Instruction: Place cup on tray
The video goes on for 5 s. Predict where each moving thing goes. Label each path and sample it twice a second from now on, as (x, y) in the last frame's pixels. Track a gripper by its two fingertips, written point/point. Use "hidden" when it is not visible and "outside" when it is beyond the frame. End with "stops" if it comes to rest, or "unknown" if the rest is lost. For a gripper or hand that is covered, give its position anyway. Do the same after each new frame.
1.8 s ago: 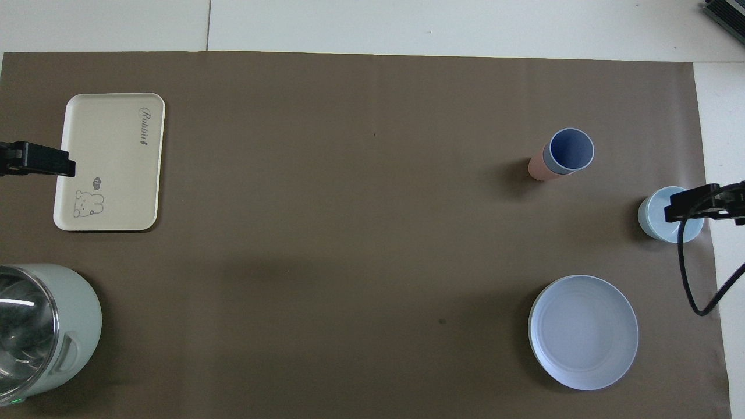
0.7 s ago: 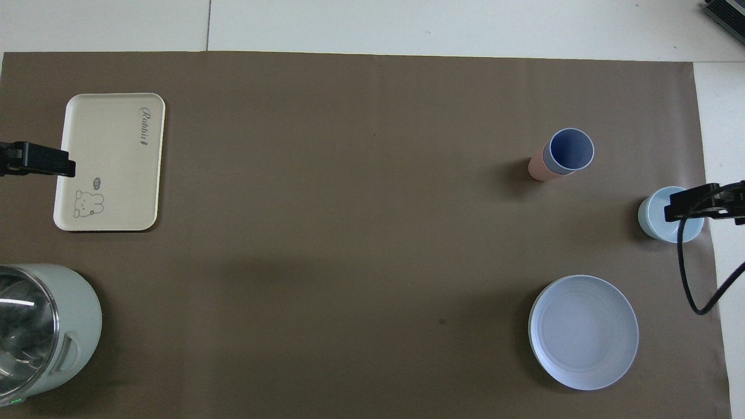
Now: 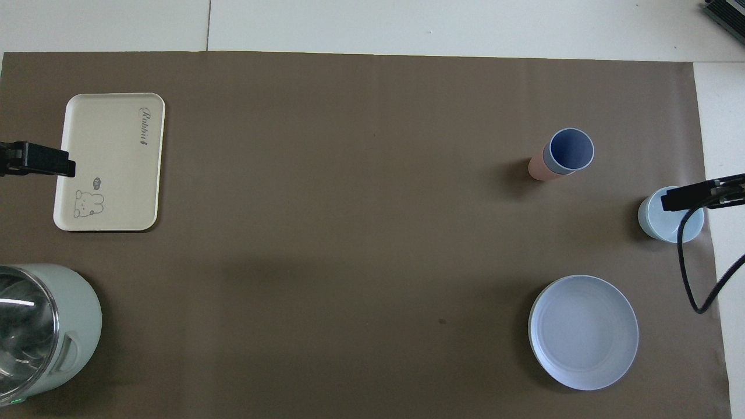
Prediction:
blue ribbed cup: (563, 155) (563, 155) (563, 155) (563, 155) (563, 155) (563, 155) (562, 153) (561, 152) (559, 152) (552, 147) (539, 130)
pink cup: (555, 159) (555, 159) (555, 159) (555, 159) (555, 159) (555, 159) (554, 158) (552, 158) (551, 158) (545, 155) (532, 143)
robot's right gripper: (732, 194)/(669, 202) (730, 159)/(689, 192) (677, 152)/(656, 189) (616, 155)/(601, 188) (583, 155)/(570, 187) (570, 146)/(555, 178) (567, 142)/(552, 174) (560, 141)/(544, 174) (556, 143)/(541, 175) (547, 142)/(533, 171) (553, 136)/(537, 163)

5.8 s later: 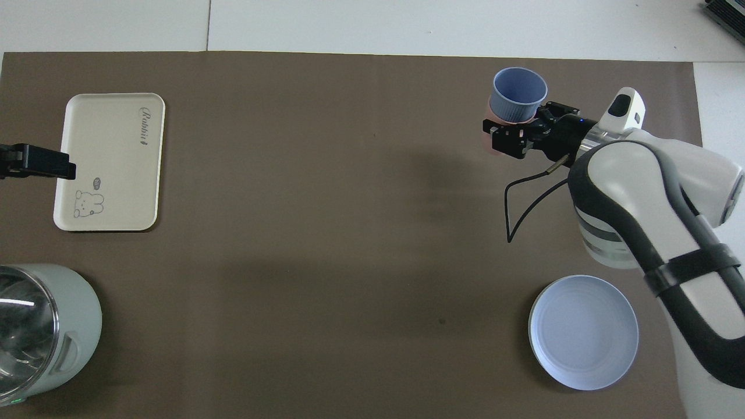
blue ribbed cup: (516, 101) (485, 110) (449, 125) (416, 145) (401, 155) (400, 154) (403, 149) (396, 133) (339, 90) (211, 64) (94, 90)
pink cup: (510, 122) (483, 134) (450, 150) (421, 169) (407, 178) (407, 177) (410, 174) (411, 172) (410, 173) (425, 160) (461, 134)
robot's left gripper: (67, 170)/outside (91, 160)/(31, 171) (203, 78)/(164, 109) (308, 56)/(280, 87) (374, 104)/(349, 124) (392, 141)/(368, 155) (386, 149)/(381, 152) (383, 146)/(379, 148) (325, 89)/(323, 92) (169, 52)/(167, 55) (48, 92)/(45, 94)
robot's right gripper: (513, 108)/(483, 124) (495, 117)/(461, 132) (467, 131)/(428, 145) (441, 153)/(401, 168) (431, 163)/(391, 179) (430, 162)/(390, 178) (435, 159)/(395, 175) (435, 157)/(395, 174) (433, 158)/(393, 175) (438, 149)/(397, 165) (477, 121)/(438, 139)

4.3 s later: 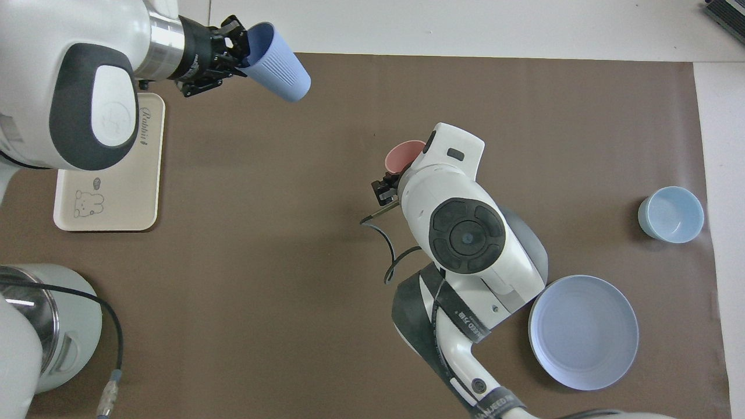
blue ribbed cup: (275, 62) (128, 66) (61, 129) (76, 146) (78, 151) stops
pink cup: (410, 173) (444, 143) (483, 123) (525, 109) (547, 119) (561, 137) (563, 147) (558, 152) stops
robot's left gripper: (237, 62)/(234, 65) (88, 63)/(85, 65) (28, 128)/(24, 129) (49, 142)/(45, 143) (55, 131)/(26, 137) (57, 116)/(13, 123) (83, 120)/(32, 126) (72, 133)/(8, 138) (98, 159)/(31, 161) (87, 154)/(19, 157) (83, 145)/(15, 149)
robot's right gripper: (433, 158)/(393, 174) (467, 129)/(426, 145) (502, 107)/(465, 127) (536, 97)/(504, 116) (550, 104)/(526, 122) (559, 123)/(541, 145) (559, 133)/(544, 160) (557, 136)/(542, 164) (556, 140)/(541, 169) (559, 137)/(542, 170) (574, 122)/(555, 155)

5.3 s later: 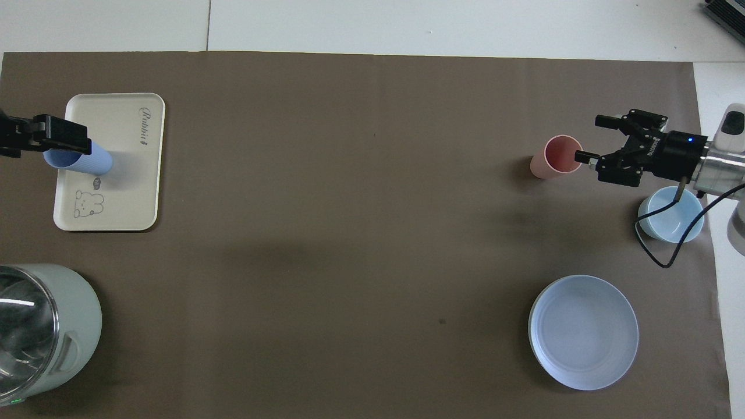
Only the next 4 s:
robot's left gripper: (83, 146)/(15, 149) (96, 172)/(32, 174) (94, 166)/(29, 169) (94, 163)/(29, 166) (105, 166)/(40, 167) (105, 186)/(41, 188) (99, 188)/(34, 190) (87, 188)/(22, 191) (87, 188)/(22, 191)
robot's right gripper: (597, 120)/(577, 153) (622, 116)/(585, 140) (650, 147)/(598, 155) (727, 201)/(664, 197) (734, 209)/(671, 205) (740, 209)/(674, 206) (740, 200)/(674, 197) stops

